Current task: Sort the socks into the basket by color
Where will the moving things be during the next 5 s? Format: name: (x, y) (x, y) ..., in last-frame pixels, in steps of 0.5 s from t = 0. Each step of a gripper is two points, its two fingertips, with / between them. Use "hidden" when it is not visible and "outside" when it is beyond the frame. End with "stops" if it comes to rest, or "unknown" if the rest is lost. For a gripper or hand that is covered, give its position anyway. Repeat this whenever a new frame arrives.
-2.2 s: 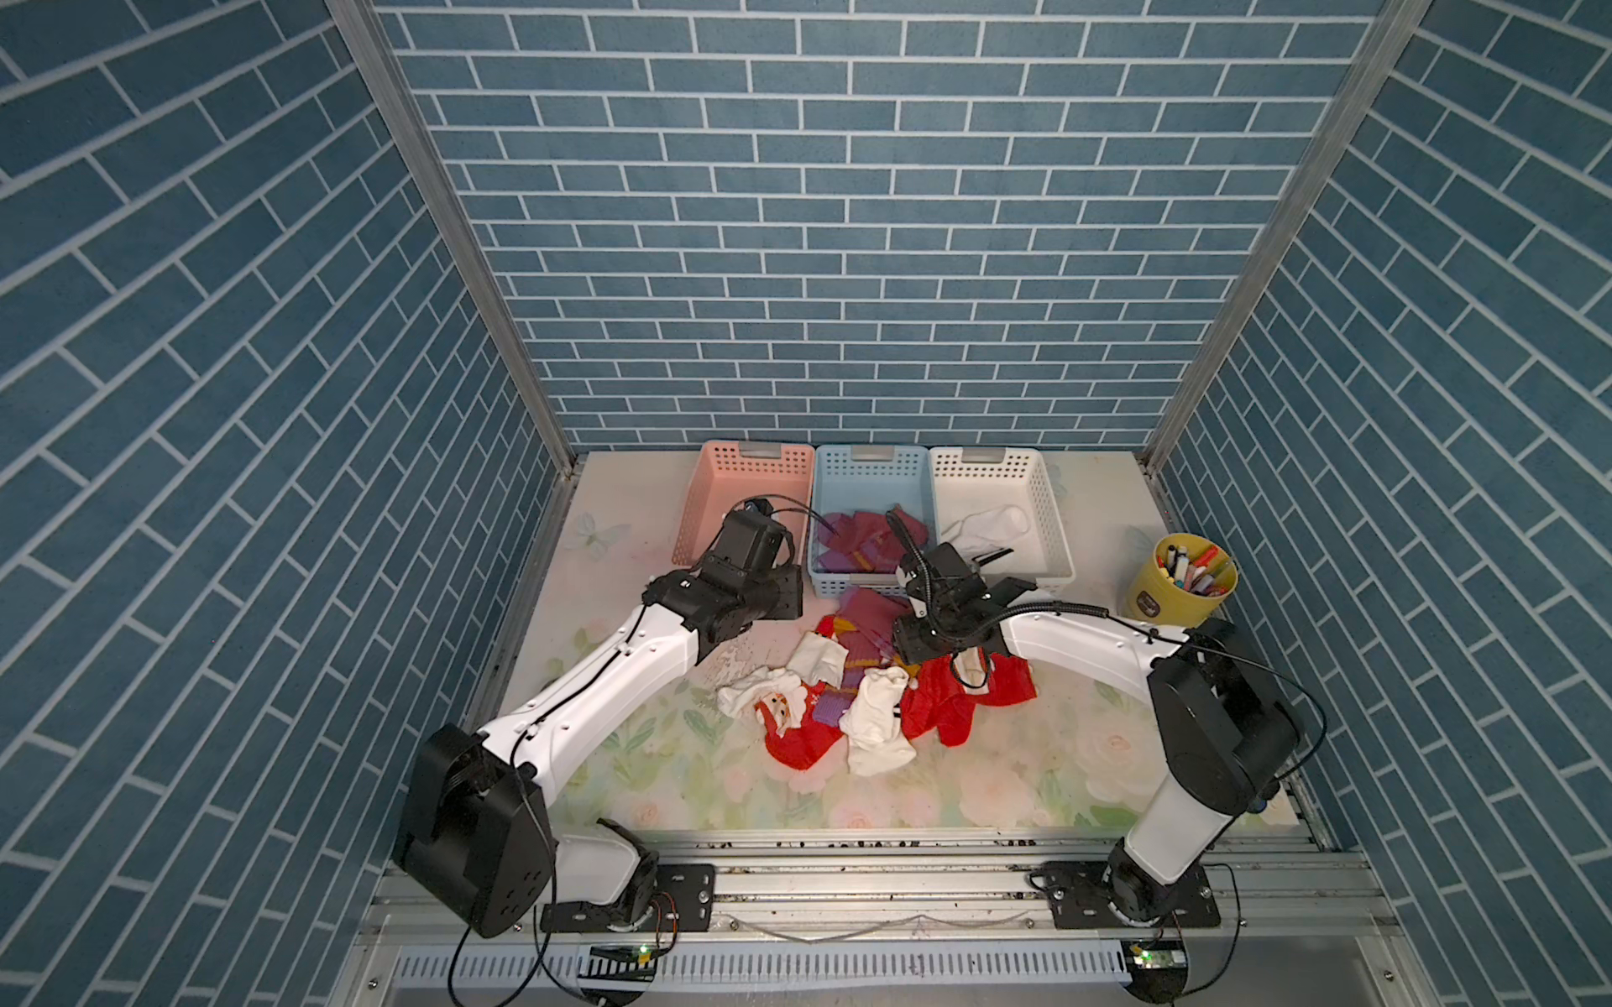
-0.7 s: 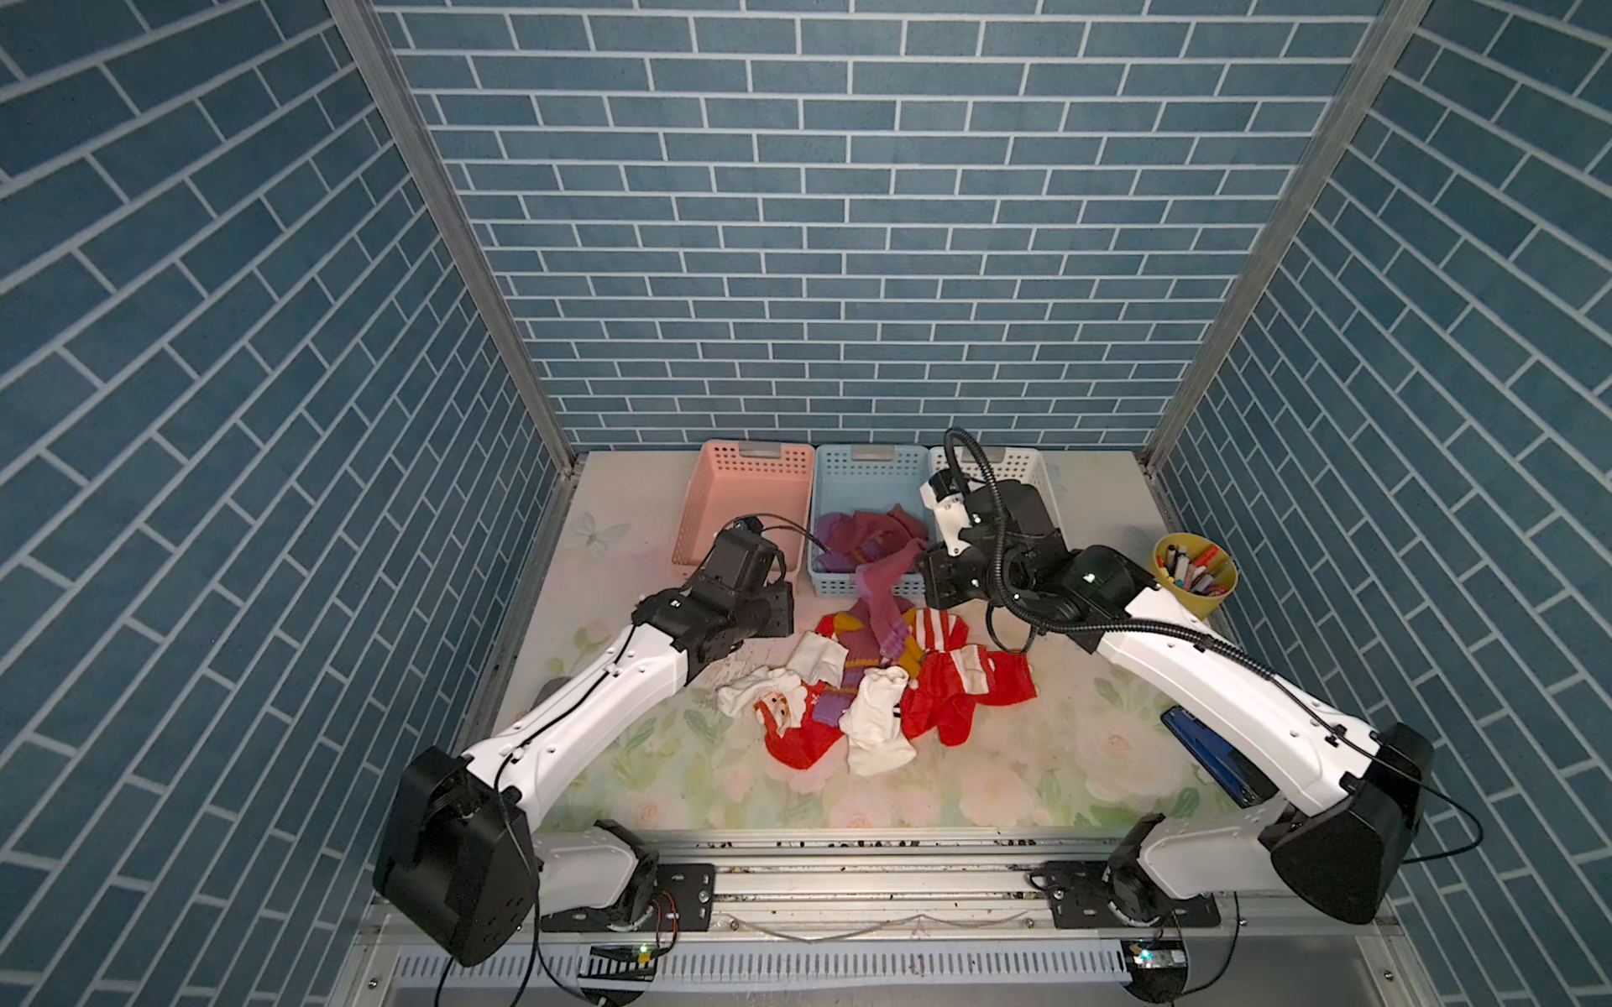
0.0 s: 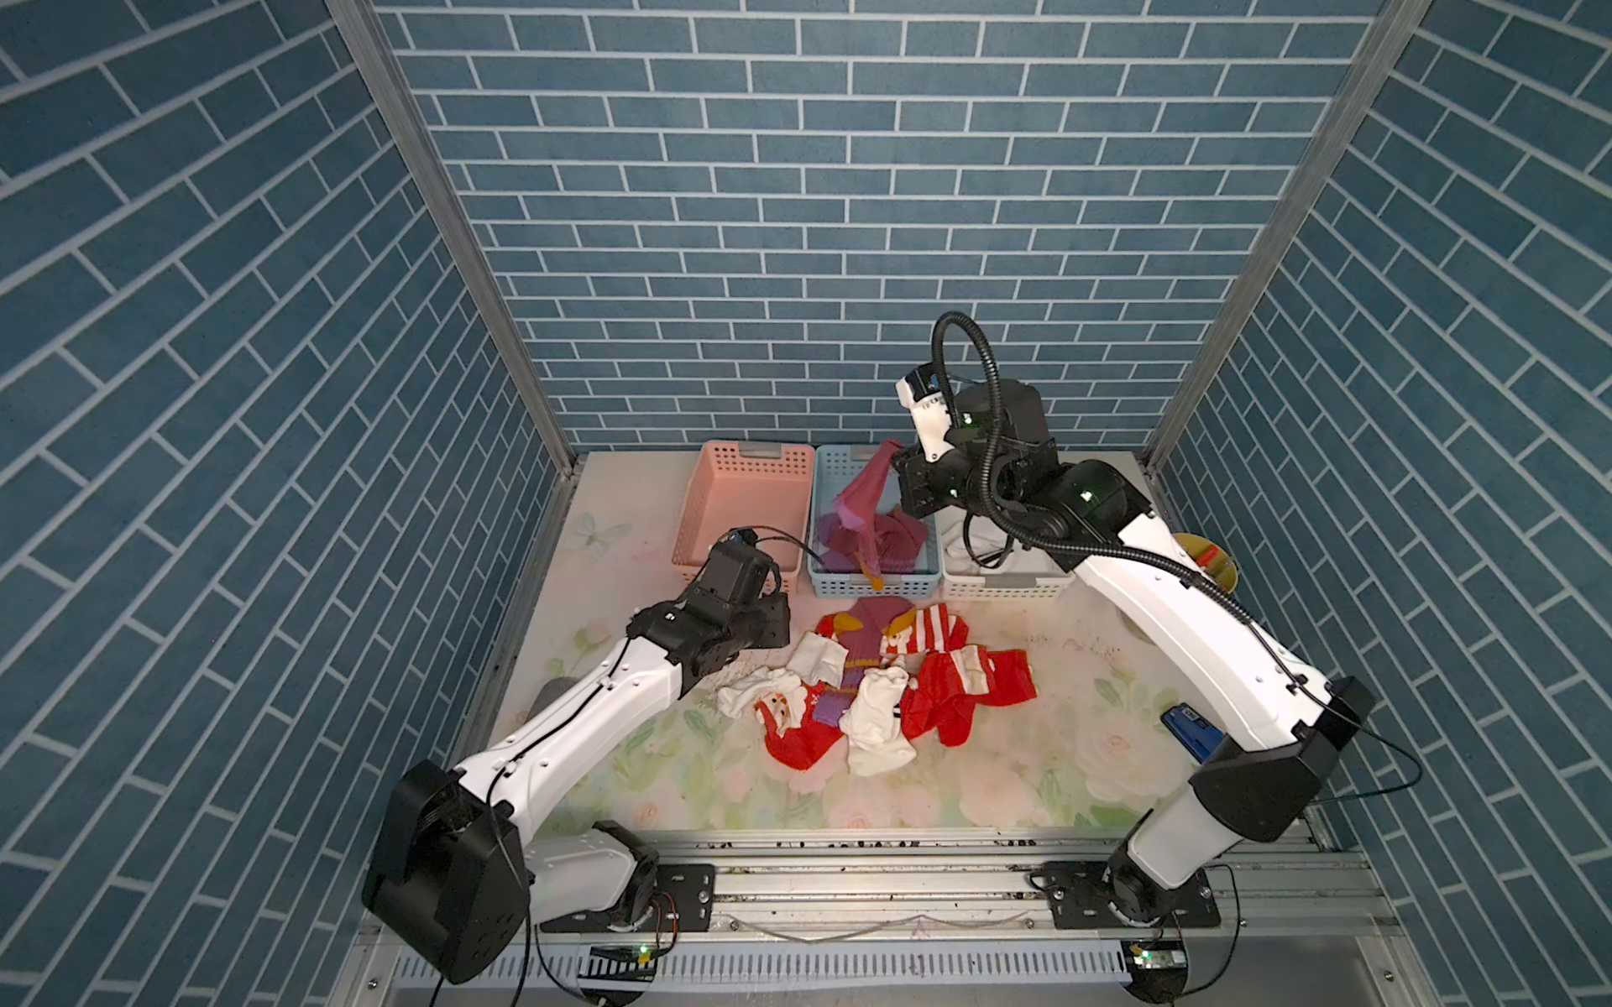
purple sock with yellow toe: (866, 511) (871, 478) (889, 478) (881, 497) stops
left gripper: (771, 650)/(783, 637) (768, 657)/(781, 644) (766, 665)/(778, 652) (766, 669)/(778, 656) (772, 673)/(785, 660) (798, 702)/(816, 686) (817, 719)/(835, 703) (822, 717)/(836, 704) (827, 716)/(838, 705) (832, 704)/(841, 695) (839, 664)/(847, 657)
right gripper: (894, 466)/(899, 473) (889, 418)/(894, 425) (892, 423)/(897, 430) (873, 467)/(880, 481) (884, 483)/(893, 501) (907, 512)/(917, 532) (922, 539)/(932, 559) (930, 556)/(940, 576) (939, 572)/(949, 592) (944, 582)/(954, 602) (950, 590)/(960, 610)

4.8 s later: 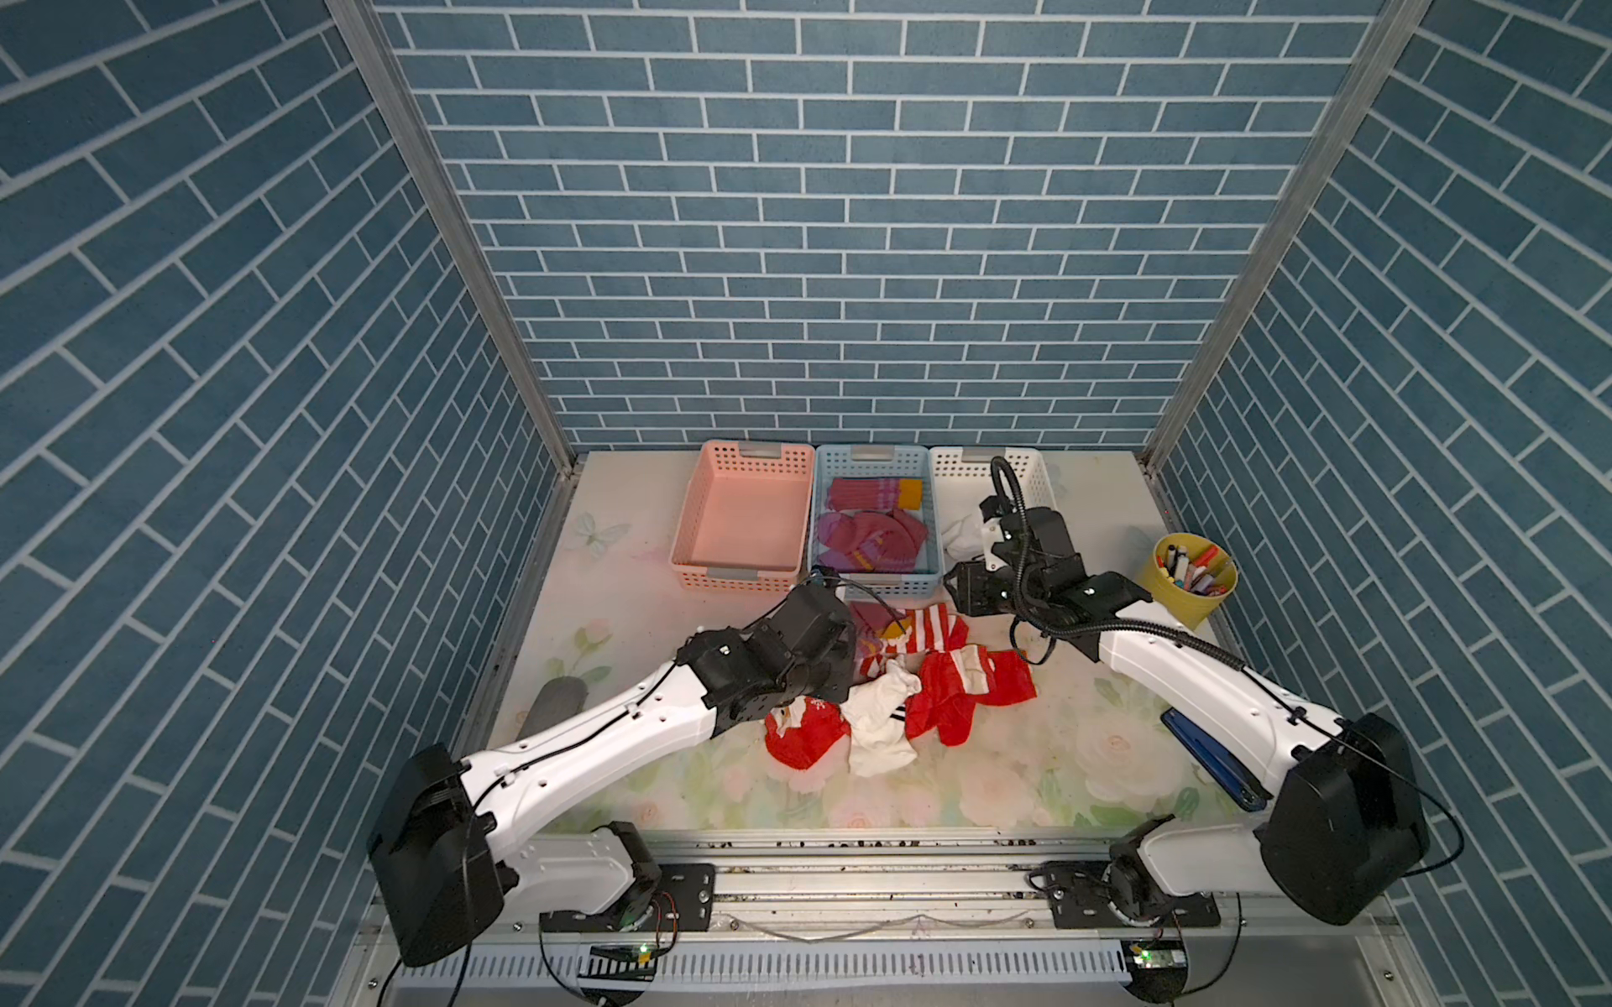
purple sock with lilac cuff: (864, 639) (866, 617) (886, 558) (899, 512) (886, 517) (881, 532) stops
left gripper: (836, 687)/(844, 680) (844, 629)/(851, 622) (872, 545)/(879, 538) (892, 479)/(899, 471) (879, 487)/(886, 479) (867, 515)/(876, 507) (871, 530)/(883, 518) (867, 532)/(887, 514) (849, 535)/(866, 518) (802, 595)/(817, 577) (774, 653)/(789, 635)
right gripper: (947, 587)/(957, 607) (955, 594)/(965, 614) (966, 598)/(976, 618) (977, 603)/(987, 623) (985, 610)/(995, 630) (986, 614)/(996, 634) (989, 623)/(999, 643) (981, 628)/(991, 649) (948, 639)/(958, 660) (907, 661)/(918, 681) (889, 668)/(901, 687)

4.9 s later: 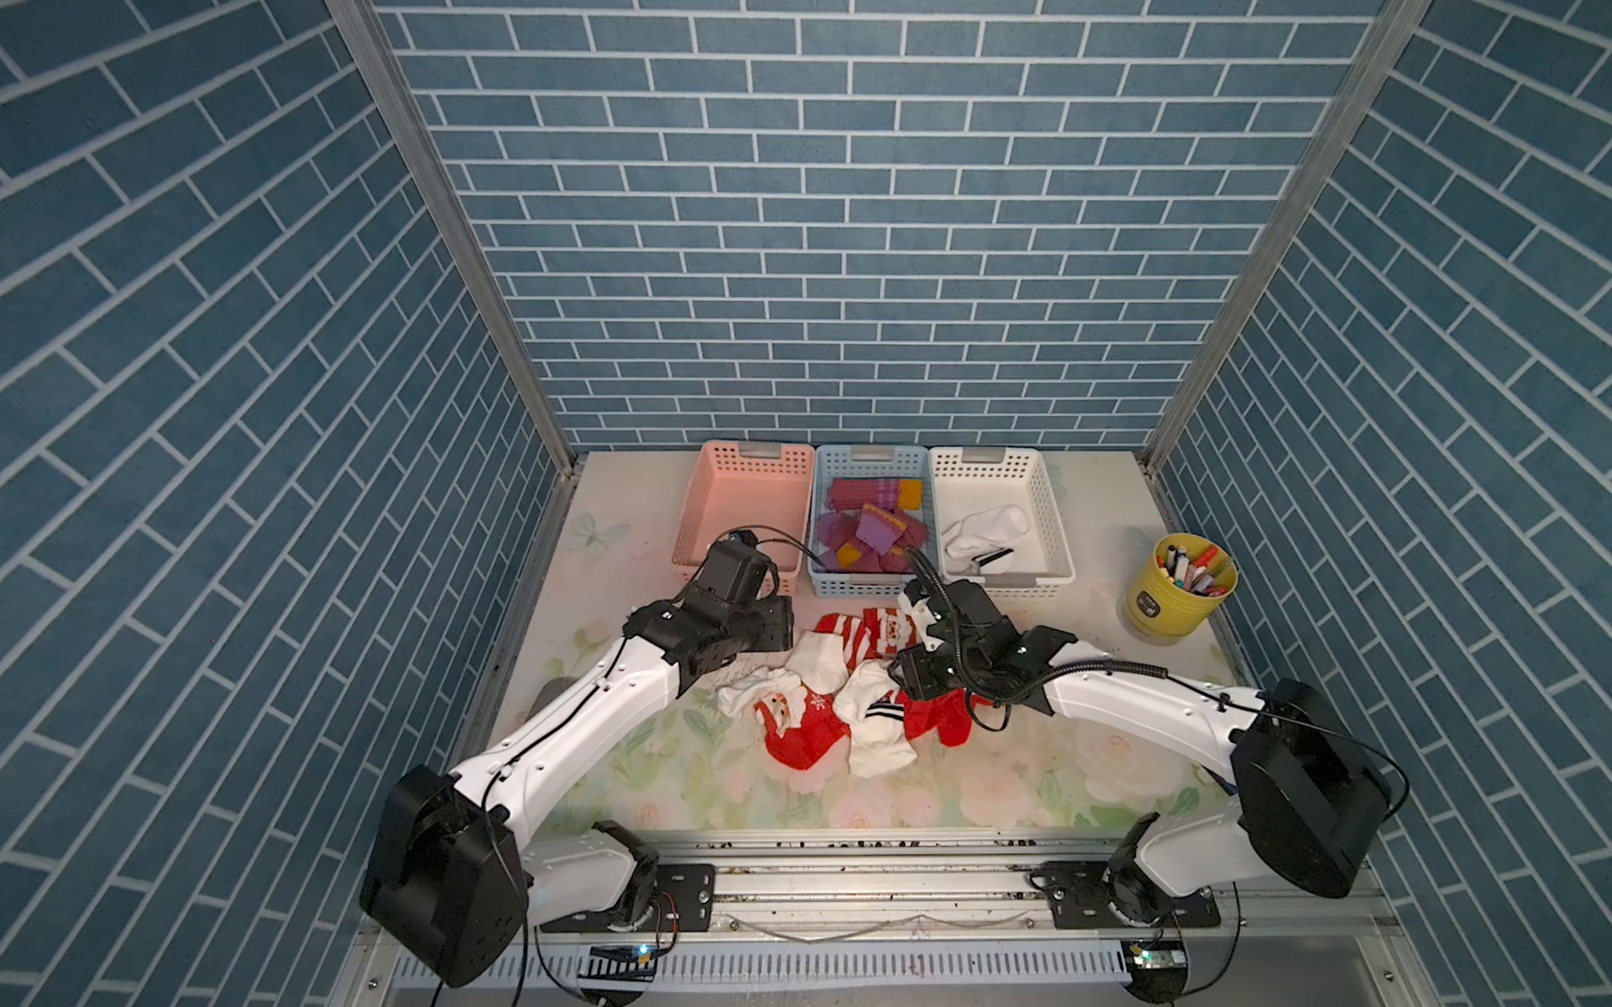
white sock: (869, 690) (869, 689) (869, 685) (907, 630) (945, 575) (974, 534) stops
left gripper: (776, 647)/(791, 629) (768, 670)/(783, 653) (766, 675)/(781, 657) (761, 680)/(776, 662) (757, 685)/(772, 668) (753, 691)/(768, 673) (756, 699)/(772, 678) (762, 705)/(780, 683) (769, 702)/(782, 687) (775, 692)/(783, 685) (786, 675)/(793, 668)
right gripper: (889, 667)/(902, 687) (888, 670)/(897, 684) (894, 670)/(899, 677) (927, 613)/(932, 621) (959, 556)/(964, 564) (984, 510)/(991, 520) (983, 519)/(993, 538) (985, 548)/(995, 568) (985, 578)/(995, 598) (985, 588)/(995, 608) (987, 600)/(997, 620)

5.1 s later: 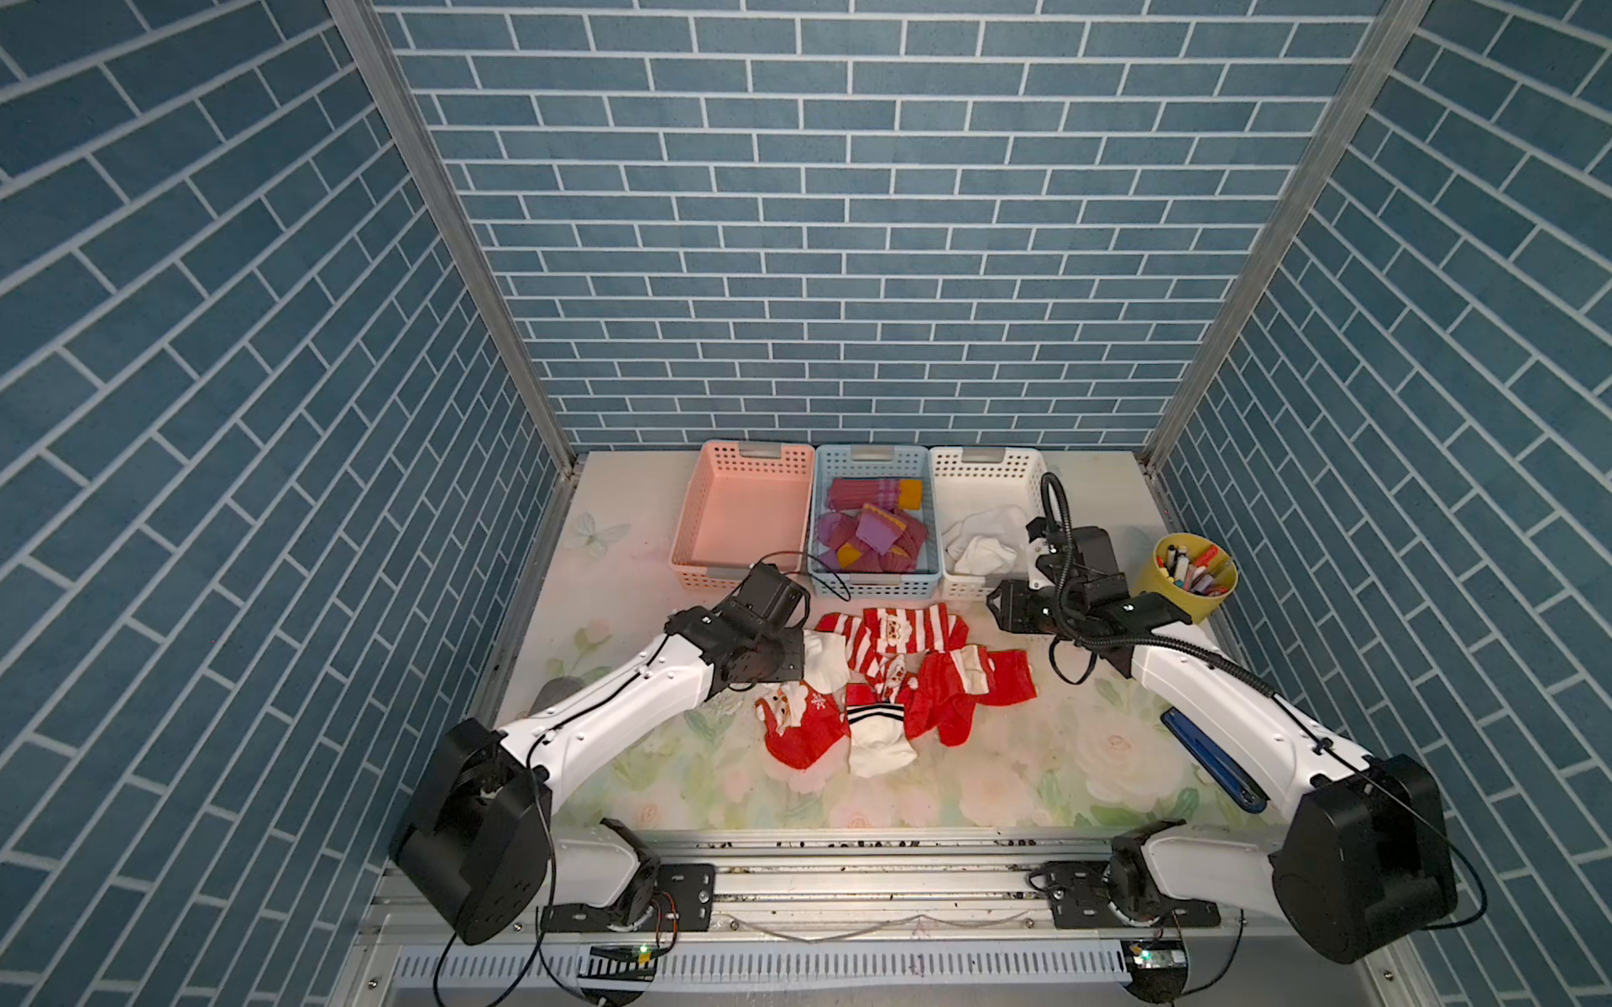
white sock: hidden hidden (909, 524) (958, 504) (991, 512) (998, 522) stops
left gripper: (788, 672)/(796, 665) (842, 597)/(850, 589) (897, 533)/(905, 526) (943, 507)/(951, 499) (969, 509)/(977, 498) (974, 512)/(982, 493) (933, 523)/(944, 502) (868, 579)/(883, 561) (817, 622)/(832, 605) (785, 640)/(800, 623) (775, 644)/(790, 626)
right gripper: (987, 602)/(998, 622) (1000, 614)/(1010, 634) (1011, 626)/(1021, 646) (1015, 633)/(1025, 653) (1015, 634)/(1025, 655) (1015, 636)/(1025, 656) (1012, 644)/(1022, 665) (1000, 655)/(1010, 675) (985, 661)/(994, 681) (977, 667)/(984, 682) (976, 661)/(981, 668)

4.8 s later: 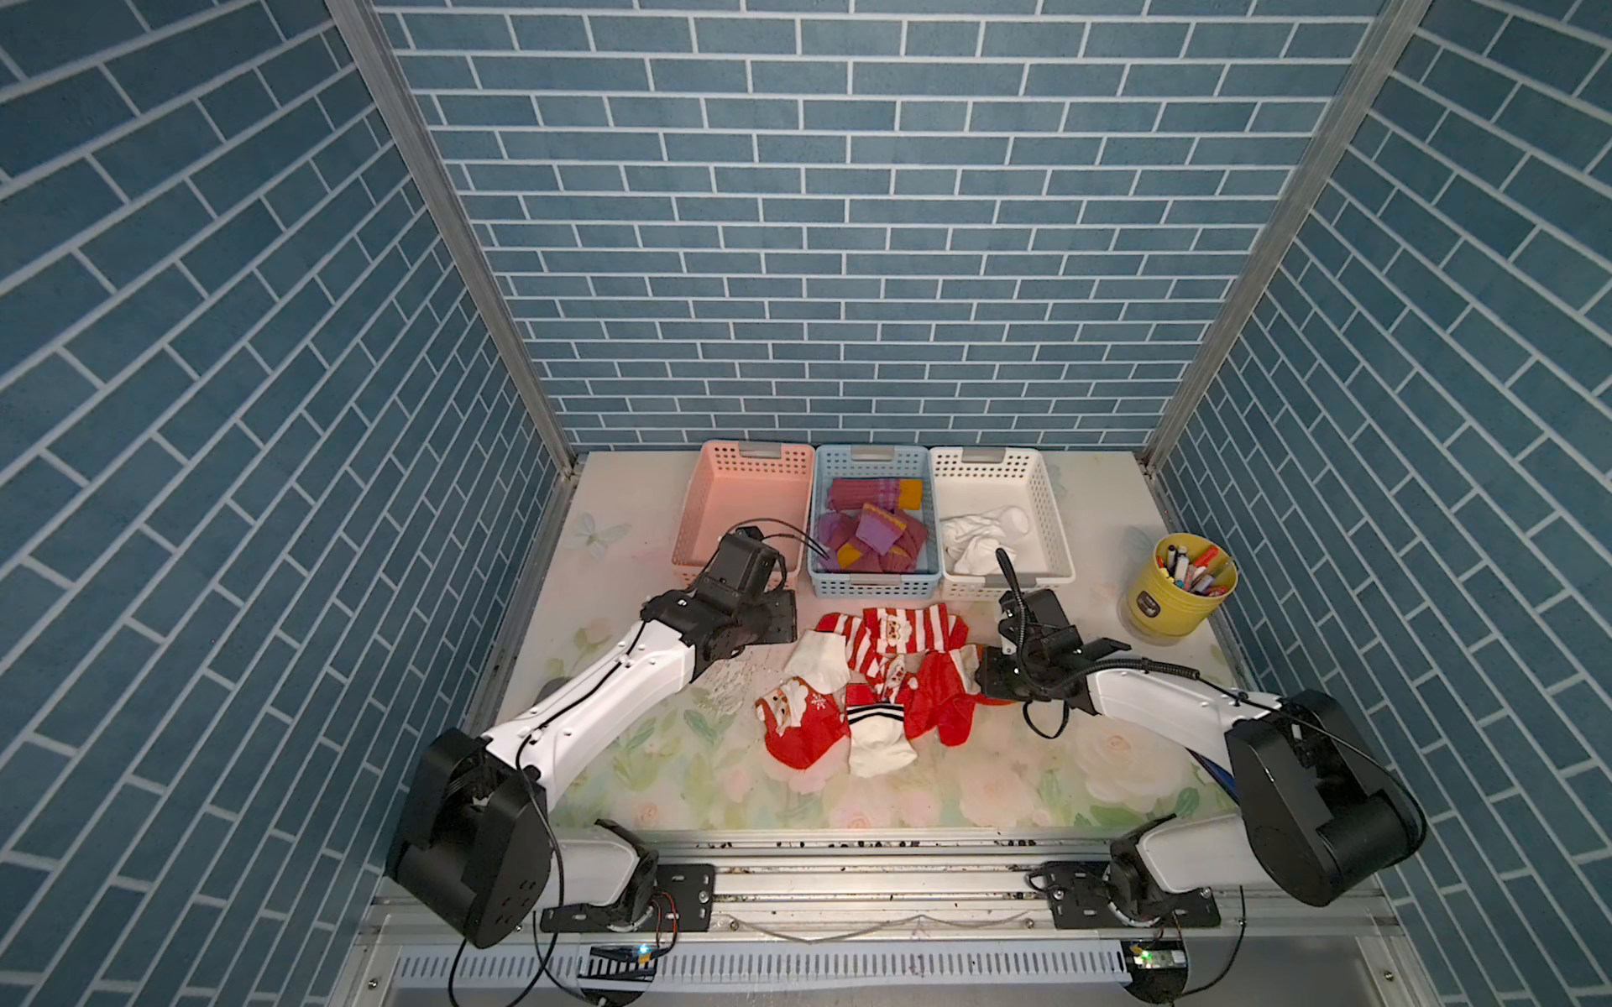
red Christmas sock: (944, 690) (944, 667) (930, 613) (907, 560) (844, 513) (782, 475) (767, 510) (761, 536) stops
left gripper: (778, 642)/(793, 624) (768, 647)/(783, 629) (758, 658)/(774, 641) (749, 670)/(764, 653) (741, 685)/(757, 668) (735, 698)/(750, 681) (733, 702)/(748, 685) (735, 703)/(750, 685) (747, 708)/(762, 687) (766, 720)/(778, 697) (774, 723)/(787, 702)
right gripper: (977, 670)/(982, 677) (972, 639)/(977, 647) (950, 581)/(955, 588) (919, 524)/(924, 532) (855, 476)/(860, 483) (796, 442)/(801, 450) (774, 471)/(781, 480) (781, 489)/(796, 505) (846, 541)/(859, 559) (891, 593)/(904, 613) (904, 595)/(916, 615)

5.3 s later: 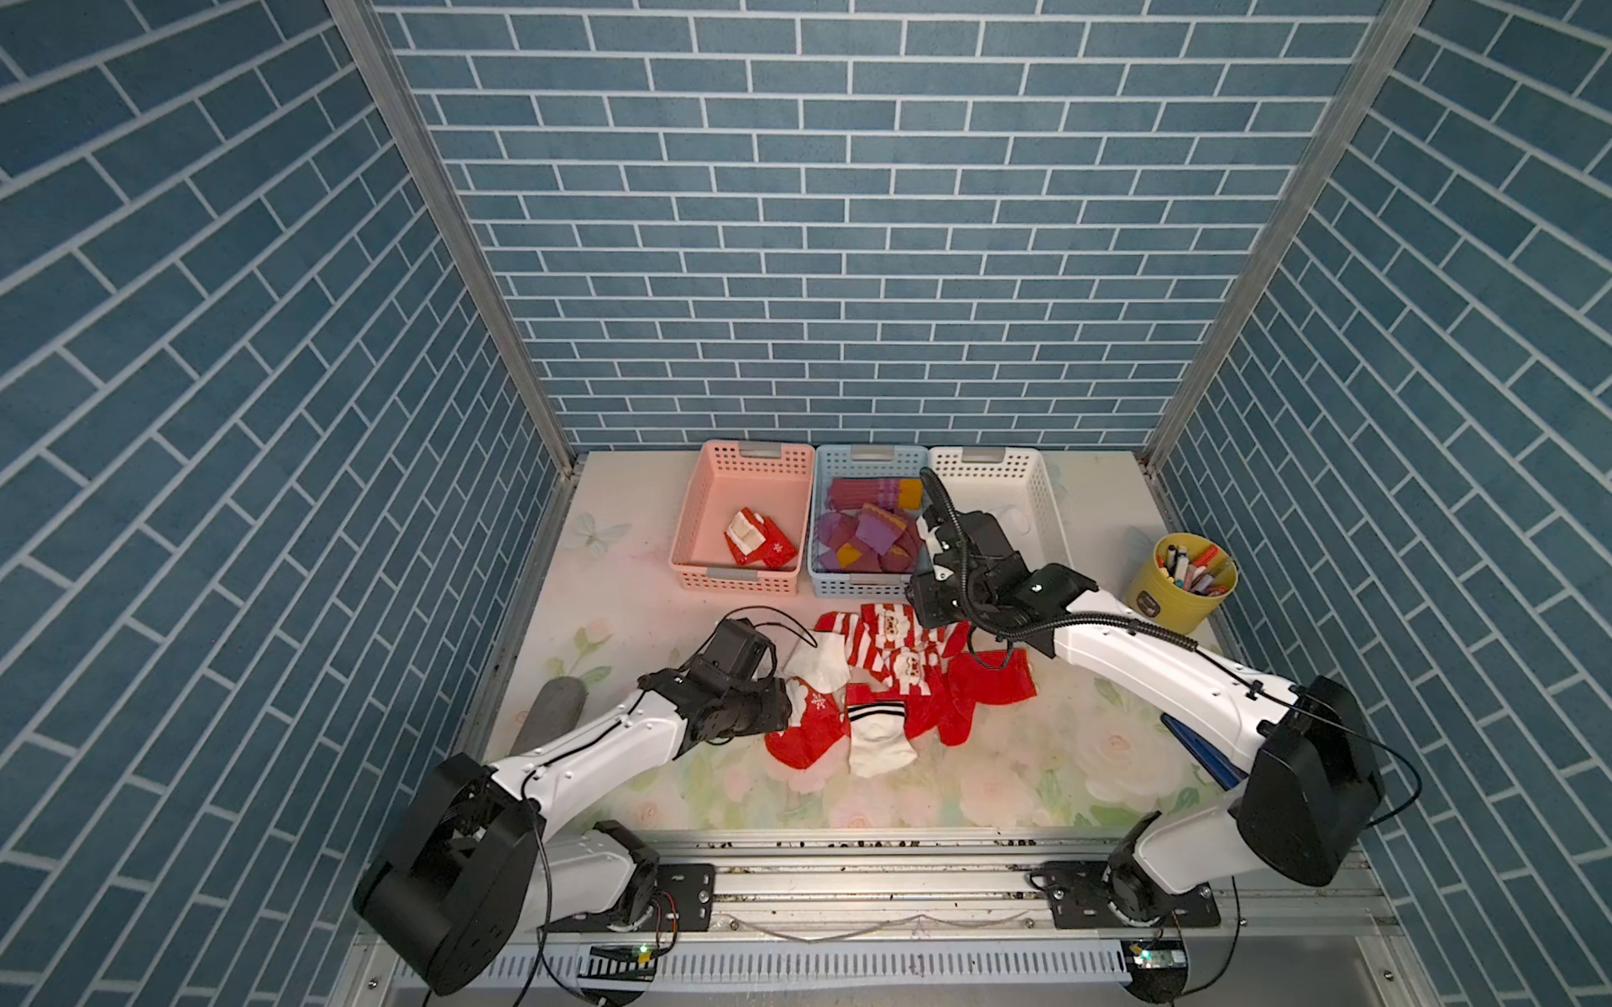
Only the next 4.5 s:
red Christmas sock: (798, 728) (798, 728) (798, 728) (798, 728) (798, 728) (789, 721) (769, 691) (779, 605) (772, 557) (753, 520)
left gripper: (776, 723)/(788, 705) (773, 723)/(783, 710) (779, 720)/(789, 708) (785, 718)/(795, 705) (788, 716)/(796, 707) (777, 706)/(785, 698) (764, 677)/(771, 670) (772, 606)/(780, 599) (769, 541)/(776, 533) (747, 500)/(754, 492)
right gripper: (907, 597)/(919, 617) (909, 599)/(922, 619) (912, 601)/(924, 622) (914, 604)/(926, 624) (916, 604)/(929, 624) (920, 604)/(932, 625) (925, 608)/(938, 628) (940, 620)/(953, 640) (954, 631)/(966, 651) (961, 639)/(974, 659)

